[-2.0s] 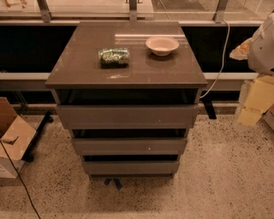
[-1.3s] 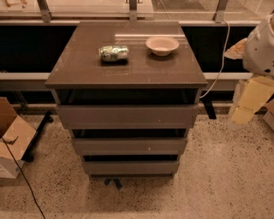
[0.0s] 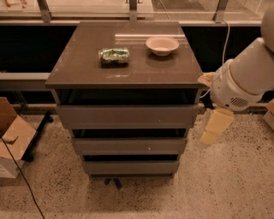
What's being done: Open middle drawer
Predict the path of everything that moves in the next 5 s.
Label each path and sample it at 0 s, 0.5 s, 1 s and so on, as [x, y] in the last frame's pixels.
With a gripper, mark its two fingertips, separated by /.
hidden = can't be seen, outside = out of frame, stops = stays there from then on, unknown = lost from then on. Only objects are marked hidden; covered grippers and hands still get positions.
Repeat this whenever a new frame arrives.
robot gripper: [199, 80]/[203, 146] [196, 96]/[197, 157] [192, 107]/[191, 164] [187, 116]/[186, 169] [182, 121]/[179, 173] [175, 125]/[169, 176] [167, 129]/[161, 178] [162, 132]/[156, 178] [159, 136]/[153, 177] [159, 135]/[152, 176] [160, 135]/[152, 174]

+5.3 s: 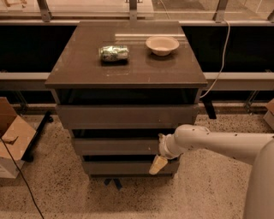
robot gripper: [160, 135]/[152, 173] [161, 132]/[152, 169] [161, 132]/[152, 166] [162, 132]/[152, 162] [161, 135]/[153, 158] [160, 138]/[154, 153] [160, 139]/[155, 151] [160, 139]/[155, 151] [159, 137]/[152, 158] [160, 137]/[152, 166] [159, 141]/[153, 164]

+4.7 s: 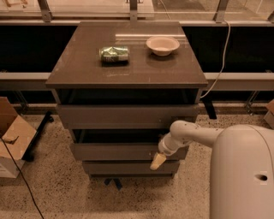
gray drawer: [129, 147] [129, 149] [128, 151] [128, 154] [128, 156] [128, 157] [128, 157] [128, 159] [128, 159] [128, 161] [128, 162]
robot gripper: [160, 136]/[152, 169] [159, 144]/[154, 161] [158, 150]/[154, 163] [157, 155]/[154, 169] [157, 159]/[153, 173] [158, 158]/[151, 182] [158, 157]/[149, 192] [158, 159]/[150, 194] [158, 162]/[150, 194] [158, 165]/[151, 193] [156, 170]/[152, 189]

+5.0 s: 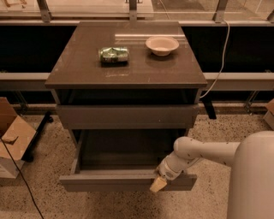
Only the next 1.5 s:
robot gripper: [156, 170]/[152, 189] [156, 171]/[152, 187] [157, 172]/[152, 194] [158, 173]/[152, 202]

